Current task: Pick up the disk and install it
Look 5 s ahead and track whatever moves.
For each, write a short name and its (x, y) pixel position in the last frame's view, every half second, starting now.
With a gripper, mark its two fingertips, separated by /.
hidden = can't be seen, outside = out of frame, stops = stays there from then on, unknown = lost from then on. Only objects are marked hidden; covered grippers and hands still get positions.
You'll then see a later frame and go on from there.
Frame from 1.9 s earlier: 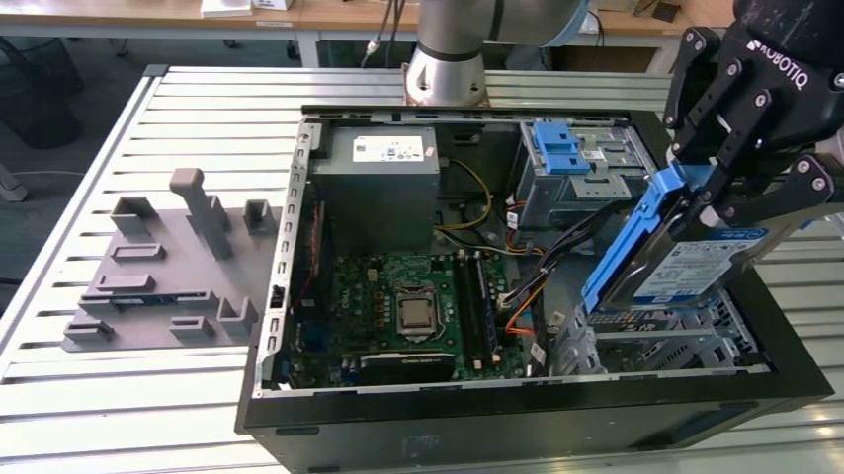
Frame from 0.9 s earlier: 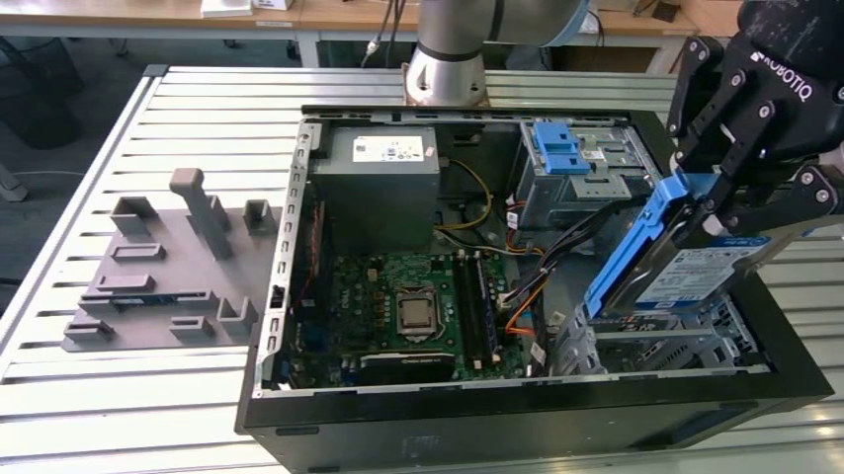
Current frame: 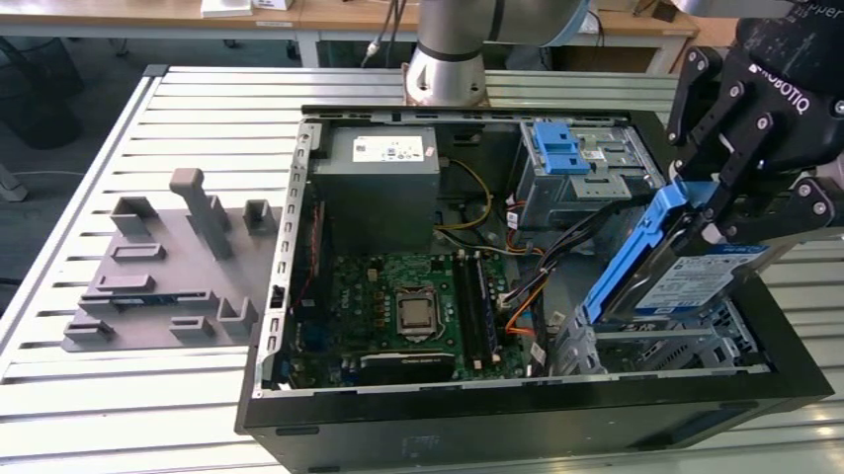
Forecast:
hard disk in blue caddy: (694, 261) (693, 263) (691, 265) (690, 267) (688, 271) (686, 274) (684, 278) (680, 283) (678, 288) stops
gripper: (671, 215)/(688, 247) (669, 218)/(686, 249) (667, 220)/(685, 252) (666, 223)/(682, 254) (663, 226)/(679, 258) (659, 231)/(675, 262) (656, 236)/(671, 267) (652, 241)/(667, 272) (648, 247)/(662, 278) stops

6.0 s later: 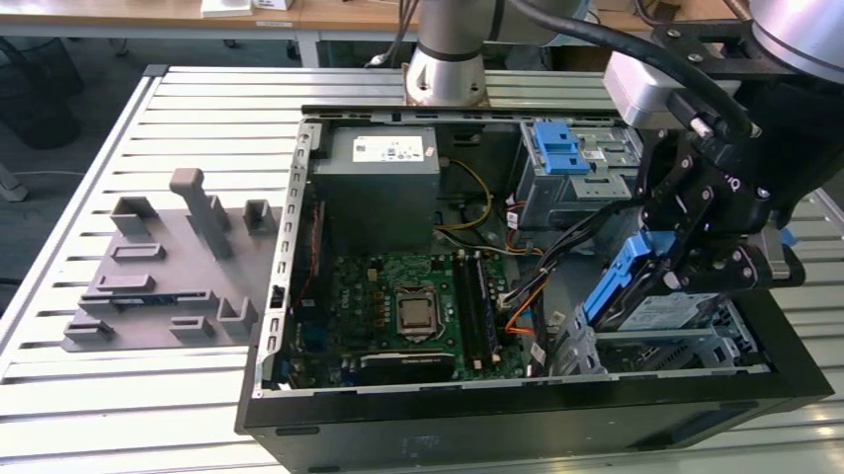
hard disk in blue caddy: (673, 298) (670, 300) (668, 303) (666, 306) (663, 309) (661, 311) (660, 313) (659, 313) (658, 315) (657, 316) (639, 333)
gripper: (641, 256)/(655, 286) (638, 260)/(652, 290) (636, 263)/(649, 293) (634, 266)/(647, 296) (632, 269)/(645, 298) (630, 271)/(643, 300) (630, 271)/(643, 301) (629, 273)/(642, 302) (628, 275)/(640, 304) (627, 275)/(640, 305) (625, 269)/(643, 312)

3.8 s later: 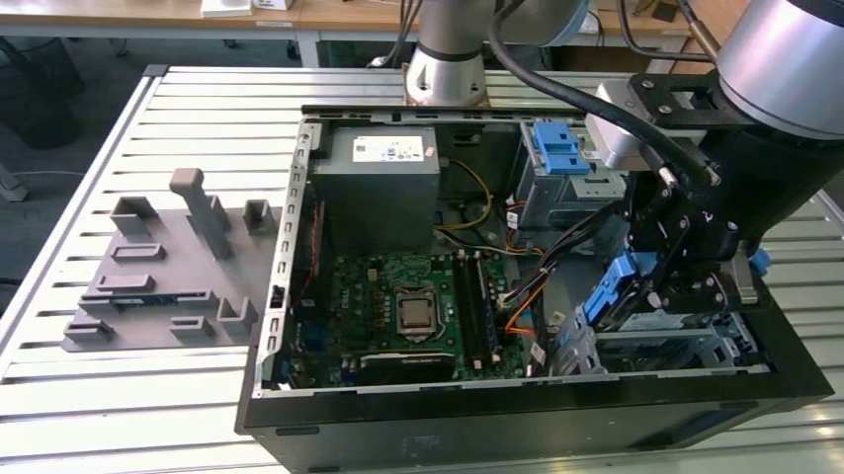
hard disk in blue caddy: (658, 315) (657, 316) (646, 326) (628, 344) stops
gripper: (628, 274)/(641, 303) (627, 275)/(640, 305) (626, 272)/(641, 308) (624, 271)/(642, 314) (624, 281)/(636, 310) (629, 295)/(630, 298) (629, 296)/(629, 297) (628, 297)/(629, 297) (628, 297)/(629, 297) (632, 297)/(633, 297) (653, 295)/(654, 296)

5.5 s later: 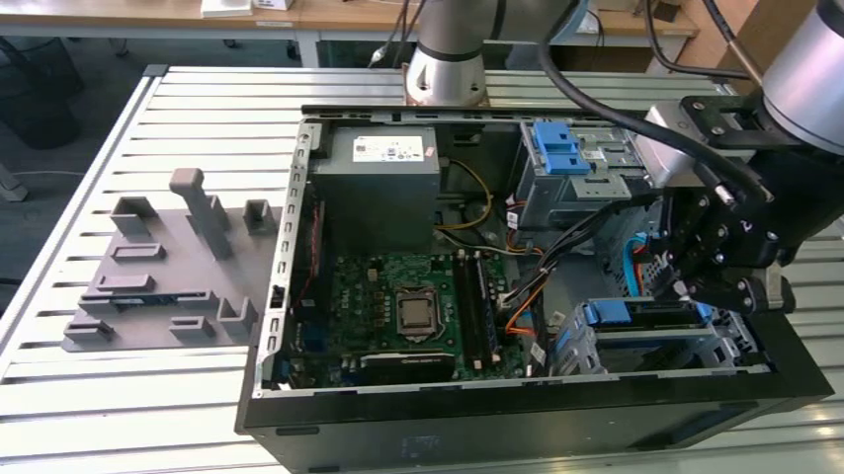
gripper: (667, 292)/(667, 293) (673, 284)/(673, 284) (679, 277)/(679, 277) (679, 276)/(679, 277) (679, 276)/(679, 277) (681, 276)/(681, 277) (690, 274)/(690, 275) (687, 260)/(687, 260) (685, 249)/(686, 249) (685, 244)/(685, 244) (683, 240)/(683, 240)

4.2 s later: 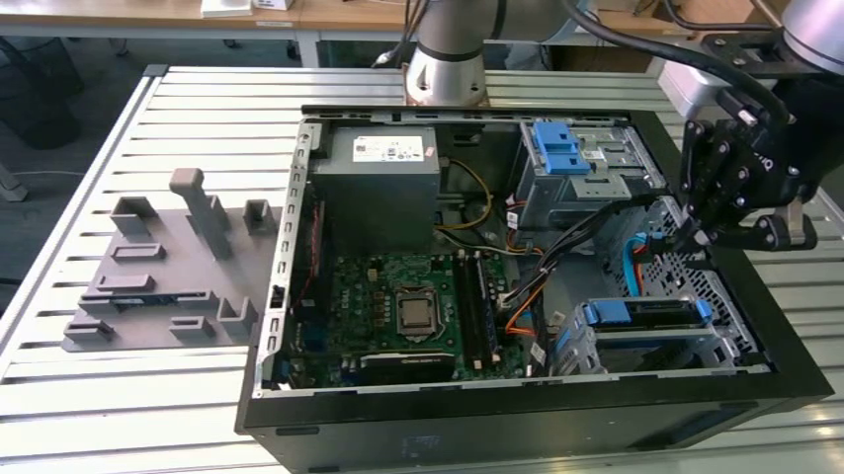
gripper: (686, 246)/(686, 247) (684, 241)/(684, 242) (683, 239)/(683, 240) (683, 239)/(683, 240) (676, 231)/(683, 244) (668, 227)/(679, 246) (661, 225)/(671, 243) (659, 228)/(669, 246) (664, 239)/(667, 245) stops

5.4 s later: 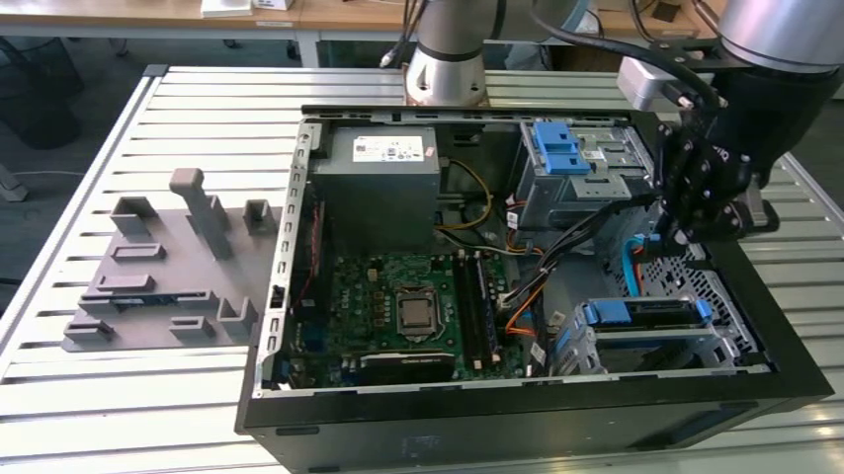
black power cable connector: (661, 245) (661, 245) (660, 245) (660, 246) (659, 247) (659, 250) (661, 257) (664, 264) (666, 271) (667, 277) (668, 281)
gripper: (665, 241)/(672, 253) (667, 247)/(671, 252) (663, 242)/(666, 248) (661, 242)/(664, 248) (661, 243)/(665, 249) (667, 258)/(670, 264) (671, 271)/(674, 277) (673, 273)/(676, 280) (671, 278)/(675, 284) (674, 286)/(678, 292) (675, 289)/(678, 296)

